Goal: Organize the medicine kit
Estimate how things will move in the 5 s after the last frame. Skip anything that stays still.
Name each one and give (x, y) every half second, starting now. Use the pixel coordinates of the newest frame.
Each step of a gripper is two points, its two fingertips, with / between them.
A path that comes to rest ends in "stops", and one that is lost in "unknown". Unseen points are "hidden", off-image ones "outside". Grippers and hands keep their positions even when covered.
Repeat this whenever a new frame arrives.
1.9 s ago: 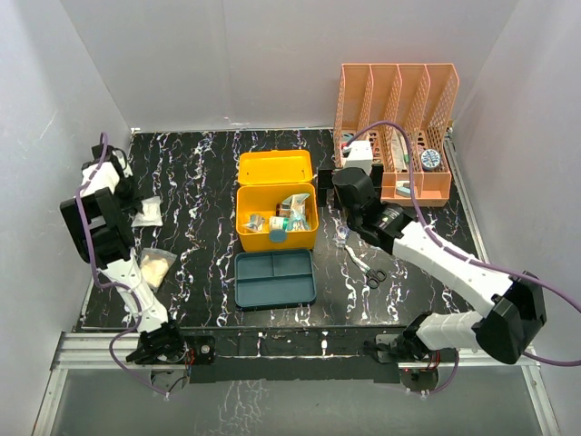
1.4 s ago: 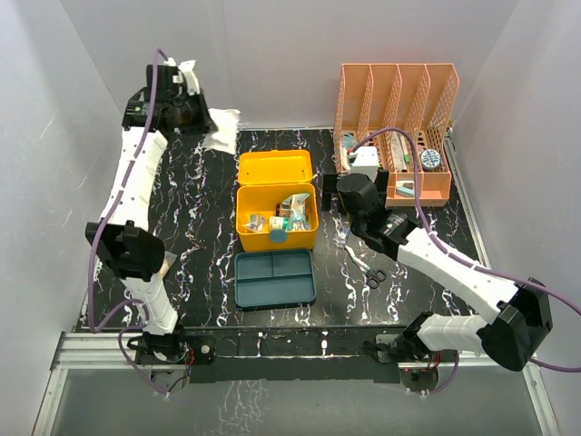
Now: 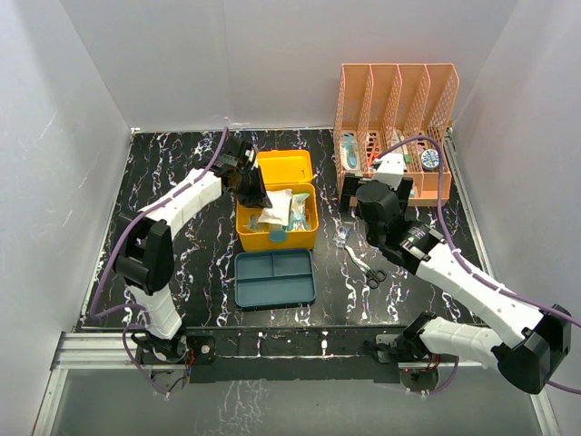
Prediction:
clear bag with beige contents: hidden hidden (153, 269) (153, 269) (153, 269) (147, 252) (150, 215) (228, 160) (278, 177) (264, 208) (257, 216)
robot's left gripper: (270, 207)/(271, 206) (265, 213)/(278, 209) (204, 130)/(221, 127) (131, 217)/(148, 216) (134, 264)/(149, 265) (140, 273)/(146, 274) (120, 204)/(121, 205) (230, 163)/(230, 163) (269, 182)/(270, 182) (254, 214)/(255, 214) (244, 210)/(261, 208)
robot's right gripper: (349, 190)/(387, 193) (351, 192)/(390, 195) (351, 192)/(389, 195) (333, 192)/(370, 190) (319, 203)/(354, 199) (311, 211)/(346, 206) (318, 209)/(354, 206) (327, 204)/(364, 204) (356, 209)/(395, 213) (366, 215)/(405, 222) (359, 221)/(397, 226)

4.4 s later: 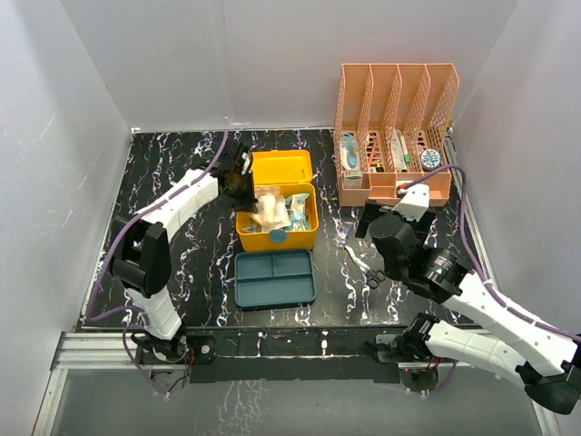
clear bag with beige contents: (265, 207) (257, 216) stops
robot's left gripper: (255, 211)/(256, 211) (245, 213)/(261, 211) (233, 177)/(251, 176) (189, 174)/(212, 171) (185, 183)/(219, 179) (181, 194)/(215, 191) (179, 195)/(213, 192) (178, 197)/(212, 194) (180, 198)/(214, 195) (181, 201)/(215, 197) (183, 203)/(216, 200)
robot's right gripper: (366, 215)/(405, 221) (361, 221)/(399, 226) (351, 220)/(381, 225) (335, 227)/(358, 231) (340, 232)/(346, 233) (334, 222)/(339, 222) (282, 247)/(287, 246) (254, 267)/(259, 266) (248, 265)/(253, 264) (251, 263)/(257, 261) (247, 264)/(262, 259)

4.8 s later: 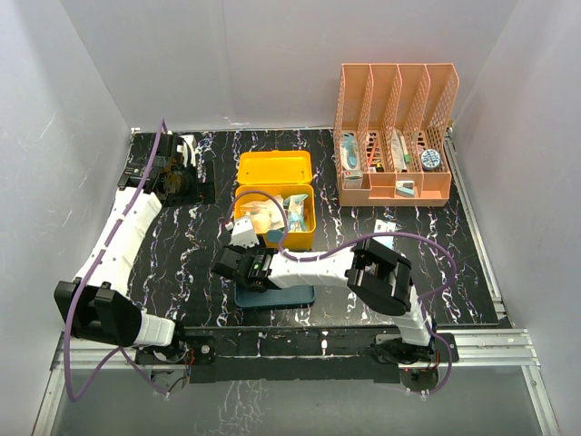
robot's left gripper: (182, 202)/(216, 200) (183, 204)/(216, 202) (184, 206)/(217, 204) (183, 206)/(216, 204) (183, 210)/(216, 208) stops
robot's right gripper: (247, 264)/(261, 259) (238, 260)/(250, 256) (245, 254)/(248, 253) (251, 254)/(254, 253) (253, 261)/(255, 260) (254, 262)/(256, 261) (253, 261)/(258, 260) (252, 259)/(253, 258) (254, 269)/(256, 269) (244, 256)/(246, 255) (341, 214)/(362, 218)

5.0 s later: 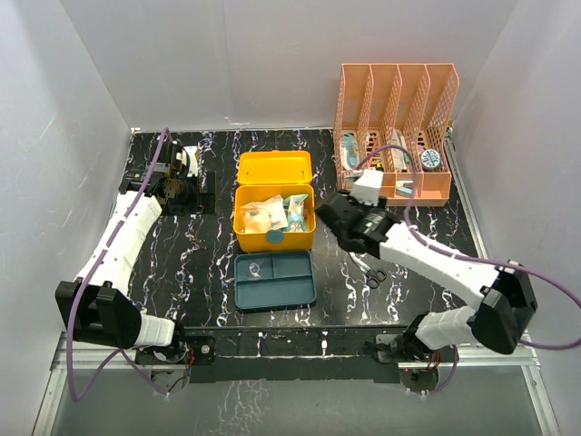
flat blue and white packet: hidden (384, 235) (384, 235) (382, 233) (370, 207) (322, 206) hidden hidden hidden hidden hidden
robot's right gripper: (349, 214)/(371, 219) (377, 231)/(393, 235) (378, 233)/(388, 236) (381, 231)/(382, 231) (365, 203)/(367, 203) (326, 220)/(327, 219) (285, 248)/(285, 246) (286, 271)/(286, 269) (290, 271)/(290, 269) (293, 269)/(293, 267) (296, 268)/(296, 267)

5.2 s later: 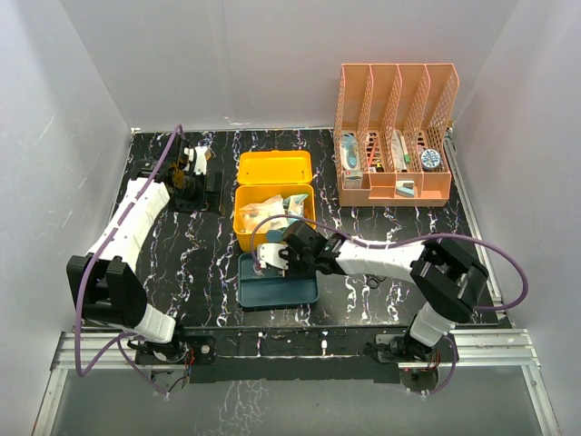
black-handled scissors: (367, 269) (367, 269) (367, 269) (367, 269) (367, 269) (367, 269) (367, 269) (364, 263) (360, 251) (355, 240) (355, 239)
robot's right gripper: (296, 265)/(296, 263) (294, 260)/(294, 250) (304, 227)/(305, 225) (354, 212)/(356, 211) (362, 236)/(367, 232) (358, 250)/(365, 244) (353, 259)/(360, 253) (352, 258)/(354, 256) (345, 239)/(348, 237) (337, 229)/(344, 225) (348, 225)/(362, 215)

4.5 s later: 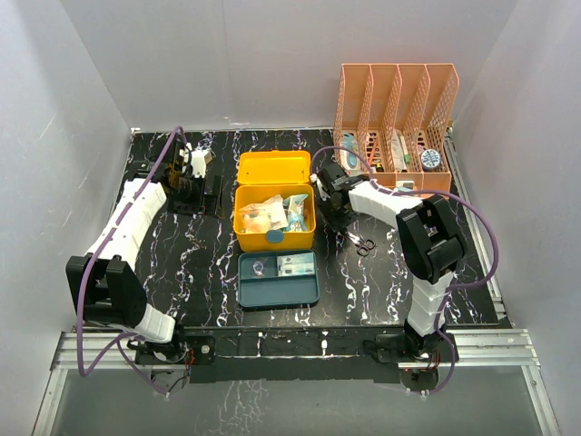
black-handled scissors: (355, 239) (355, 239) (355, 239) (355, 239) (357, 240) (358, 241) (358, 242) (360, 244) (359, 241) (344, 215) (317, 227)
robot's right gripper: (336, 229)/(345, 224) (350, 226)/(364, 215) (360, 242)/(373, 232) (356, 244)/(367, 234) (355, 246)/(365, 236) (355, 247)/(364, 239) (357, 249)/(365, 242) (361, 250)/(366, 246) (362, 246)/(367, 242) (350, 217)/(355, 212) (313, 222)/(317, 215)

